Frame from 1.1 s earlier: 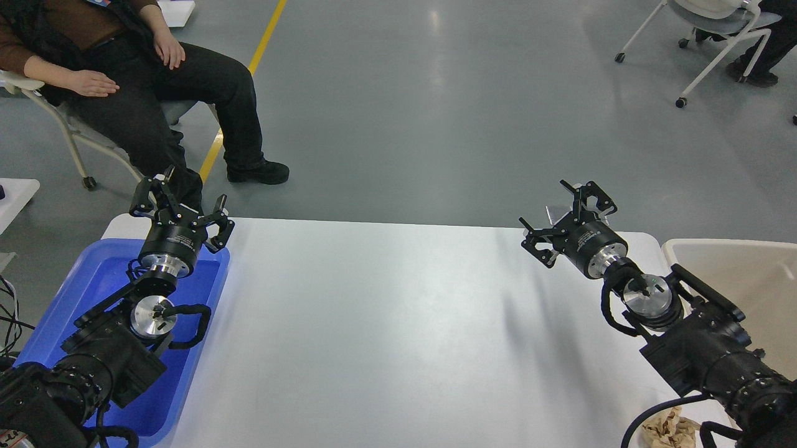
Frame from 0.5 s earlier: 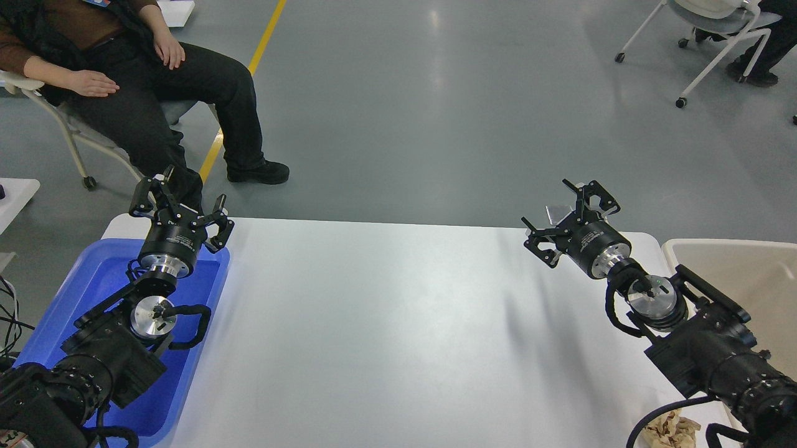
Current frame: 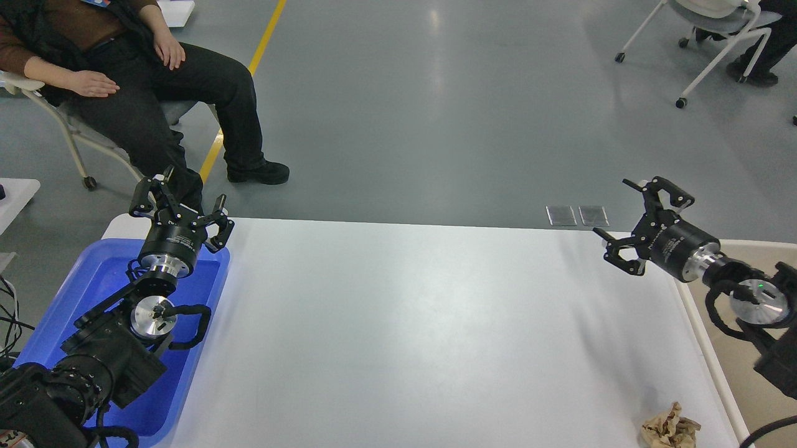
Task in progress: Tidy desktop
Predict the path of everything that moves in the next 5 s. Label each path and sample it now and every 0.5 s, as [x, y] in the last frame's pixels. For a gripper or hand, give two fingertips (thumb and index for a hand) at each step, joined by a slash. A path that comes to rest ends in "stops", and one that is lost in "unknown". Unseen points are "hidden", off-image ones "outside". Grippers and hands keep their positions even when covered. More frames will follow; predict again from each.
crumpled brown paper ball: [670, 429] [670, 429] [670, 429] [670, 429] [670, 429] [670, 429] [670, 429] [672, 423] [675, 413] [678, 402] [743, 330]
hand on the left: [108, 80]/[120, 87] [109, 81]/[120, 88] [108, 80]/[120, 87] [105, 78]/[116, 86] [94, 73]/[100, 84] [82, 92]/[86, 110] stops
robot's right gripper: [630, 179]/[601, 222] [690, 197]/[684, 249] [660, 276]/[697, 305] [660, 351]/[707, 363] [662, 385]/[710, 392] [650, 413]/[698, 419] [635, 422]/[679, 426] [646, 418]/[646, 418] [646, 412]/[646, 412] [660, 396]/[660, 396] [749, 300]/[749, 300]

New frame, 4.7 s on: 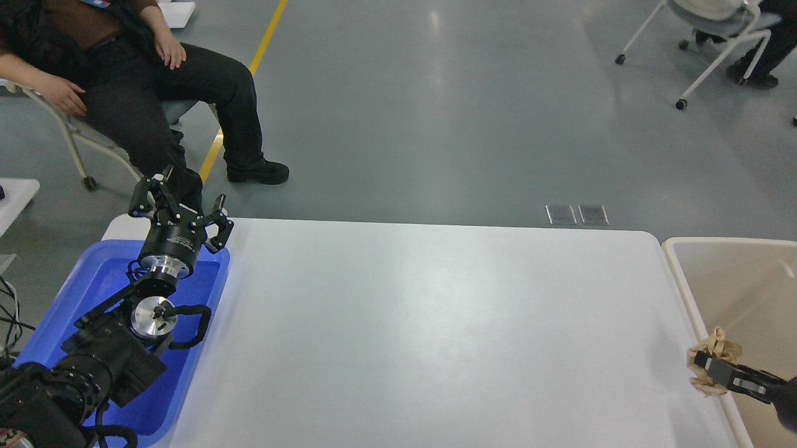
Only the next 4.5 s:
crumpled brown paper ball: [714, 362] [761, 310] [795, 273] hidden hidden hidden [787, 317] hidden hidden hidden
robot's right gripper: [690, 361]/[690, 361] [772, 279]/[772, 279] outside outside outside outside outside outside outside/[780, 326] [724, 169]/[695, 214]

